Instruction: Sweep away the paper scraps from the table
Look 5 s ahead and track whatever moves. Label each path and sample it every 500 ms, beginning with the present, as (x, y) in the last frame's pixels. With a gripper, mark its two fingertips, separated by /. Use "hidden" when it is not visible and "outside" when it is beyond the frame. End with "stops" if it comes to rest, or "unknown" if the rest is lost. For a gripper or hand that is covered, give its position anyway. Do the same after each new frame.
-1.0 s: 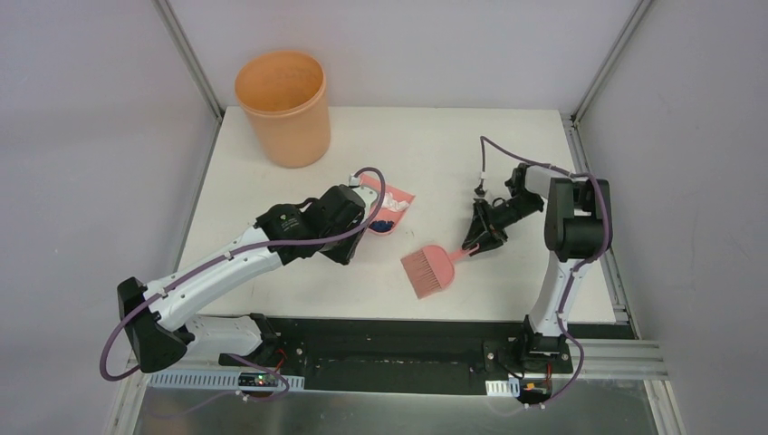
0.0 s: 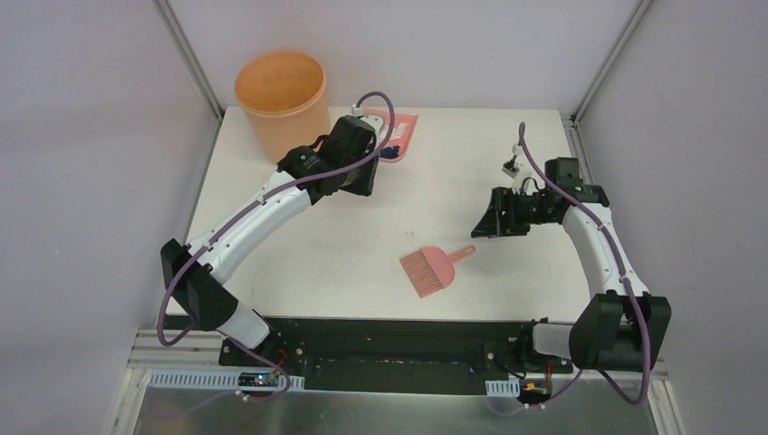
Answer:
pink dustpan: (388, 141) (373, 103) (352, 67) (321, 63) (305, 53) (311, 50) (375, 69) (388, 172) (370, 224) (372, 238) (375, 246)
blue paper scrap: (390, 151) (376, 116) (357, 81) (319, 80) hidden hidden hidden hidden hidden hidden hidden
white paper scraps: (397, 131) (374, 99) (354, 69) hidden hidden hidden hidden hidden hidden hidden hidden
robot's left gripper: (366, 183)/(373, 185) (376, 155)/(384, 157) (346, 110)/(354, 109) (315, 93)/(318, 88) (319, 87)/(318, 81) (322, 87)/(322, 82) (367, 124)/(371, 123) (363, 210)/(370, 211) (340, 258)/(347, 262) (349, 264)/(356, 267) (352, 272)/(362, 276)

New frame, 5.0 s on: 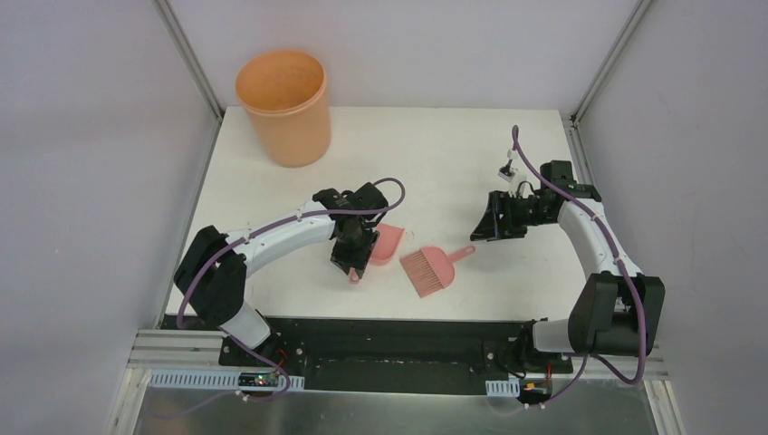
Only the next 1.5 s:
robot's left gripper: (351, 271)/(362, 275) (338, 234)/(359, 245) (302, 217)/(337, 227) (300, 218)/(335, 226)
robot's right gripper: (472, 237)/(486, 237) (470, 235)/(486, 235) (473, 214)/(493, 214) (488, 186)/(515, 186)

